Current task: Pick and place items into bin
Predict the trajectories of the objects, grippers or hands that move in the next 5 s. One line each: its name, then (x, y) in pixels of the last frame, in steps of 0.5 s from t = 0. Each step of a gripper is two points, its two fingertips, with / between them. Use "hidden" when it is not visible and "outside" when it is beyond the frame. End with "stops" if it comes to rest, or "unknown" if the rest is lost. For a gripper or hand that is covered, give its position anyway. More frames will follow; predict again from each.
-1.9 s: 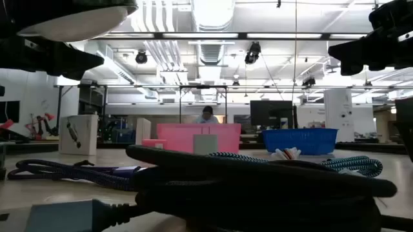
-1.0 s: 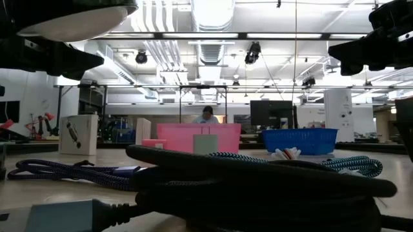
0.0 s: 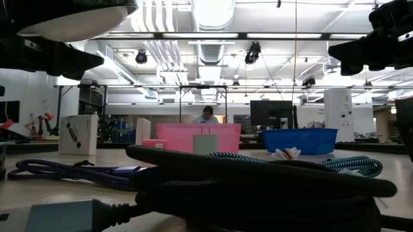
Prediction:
robot's left gripper: (100, 65)/(100, 65) (100, 65)/(100, 65) (100, 65)/(100, 65) (100, 65)/(100, 65) (100, 65)/(100, 65) (100, 65)/(100, 65) (100, 65)/(100, 65) (100, 65)/(100, 65) (100, 65)/(100, 65) (101, 63)/(101, 63) (103, 46)/(103, 45)
robot's right gripper: (328, 51)/(328, 51) (328, 51)/(328, 51) (328, 51)/(328, 51) (328, 51)/(328, 51) (328, 51)/(328, 51) (328, 51)/(328, 51) (328, 51)/(328, 51) (328, 51)/(328, 51) (328, 51)/(328, 51) (327, 45)/(327, 45) (329, 28)/(329, 28)

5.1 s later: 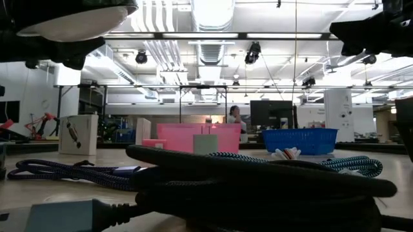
robot's left gripper: (103, 43)/(103, 43) (105, 28)/(103, 26) (117, 38)/(112, 31) (102, 76)/(102, 71) (83, 92)/(82, 91) (92, 98)/(83, 101) (91, 109)/(81, 114) (93, 113)/(84, 117) (94, 123)/(84, 128) (89, 135)/(77, 140) (88, 135)/(83, 137)

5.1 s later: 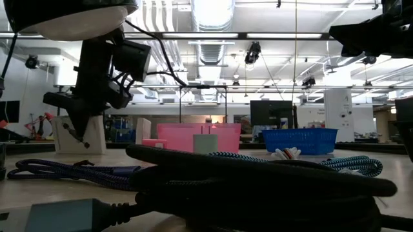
white box with adapter picture: (79, 135) (81, 133) (92, 113) (126, 68) (162, 33) (188, 30) (206, 29) (219, 23) (219, 18) stops
robot's left gripper: (87, 135)/(84, 136) (90, 132)/(88, 132) (102, 110)/(101, 110) (130, 65)/(129, 65) (169, 12)/(169, 11) (193, 32)/(192, 32) (208, 19)/(208, 18) (219, 13)/(219, 13) (219, 9)/(218, 9) stops
robot's right gripper: (328, 30)/(328, 30) (328, 30)/(328, 30) (328, 30)/(328, 30) (329, 26)/(329, 26) (327, 31)/(325, 31) (319, 35)/(314, 36) (308, 29)/(305, 31) (276, 26)/(275, 28) (234, 30)/(237, 30) (226, 36)/(229, 34) (230, 35)/(230, 35)

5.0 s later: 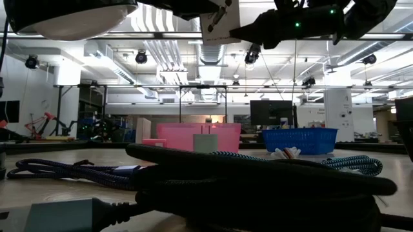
white box with adapter picture: (220, 17) (229, 29) (258, 53) (285, 84) (294, 108) (300, 122) (302, 124) hidden hidden hidden hidden
robot's left gripper: (219, 10)/(218, 9) (213, 21)/(213, 21) (194, 24)/(196, 24) (187, 22)/(188, 22) (188, 27)/(190, 27) (189, 28)/(190, 28) (188, 28)/(190, 28) (188, 28)/(190, 28) (188, 29)/(190, 28) (183, 38)/(184, 38) (183, 38)/(185, 38)
robot's right gripper: (230, 35)/(230, 35) (243, 48)/(244, 48) (272, 66)/(272, 65) (298, 84)/(299, 84) (315, 109)/(315, 109) (316, 115)/(316, 115) (317, 115)/(318, 115) (316, 116)/(319, 114) (297, 104)/(301, 104) (250, 75)/(252, 76) (250, 52)/(249, 53)

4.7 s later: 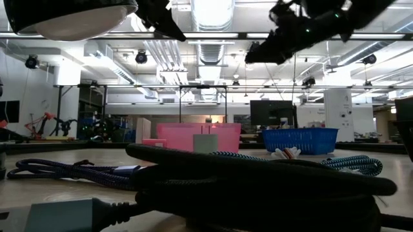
robot's left gripper: (183, 38)/(185, 38) (178, 41)/(181, 41) (155, 64)/(165, 61) (154, 93)/(165, 93) (151, 108)/(161, 109) (142, 113)/(153, 114) (140, 115)/(150, 116) (144, 117)/(155, 117) (136, 125)/(147, 125) (143, 131)/(152, 131) (145, 136)/(148, 136)
robot's right gripper: (244, 57)/(245, 59) (252, 58)/(251, 59) (251, 55)/(250, 55) (252, 62)/(251, 62) (252, 62)/(251, 62) (252, 63)/(251, 63) stops

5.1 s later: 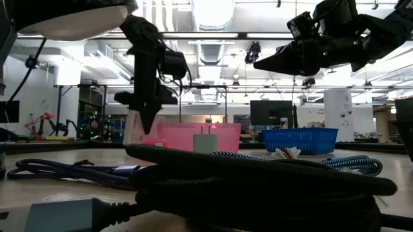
white box with printed text: (141, 130) (164, 82) (198, 44) (206, 54) (206, 53) (205, 53) (224, 58) (252, 70) (279, 90) (288, 107) (291, 117)
robot's left gripper: (145, 131)/(147, 131) (169, 78)/(170, 78) (201, 47)/(201, 46) (208, 59)/(208, 59) (209, 56)/(209, 56) (208, 57)/(208, 57) (206, 59)/(205, 60) (202, 57)/(202, 59) stops
robot's right gripper: (252, 67)/(252, 67) (253, 70)/(252, 70) (251, 44)/(249, 42) (232, 43)/(231, 42) (216, 49)/(217, 48) (213, 54)/(213, 53) (224, 54)/(224, 54) (261, 63)/(261, 62) (290, 86)/(289, 85) (296, 102)/(294, 101) (294, 109)/(292, 108)

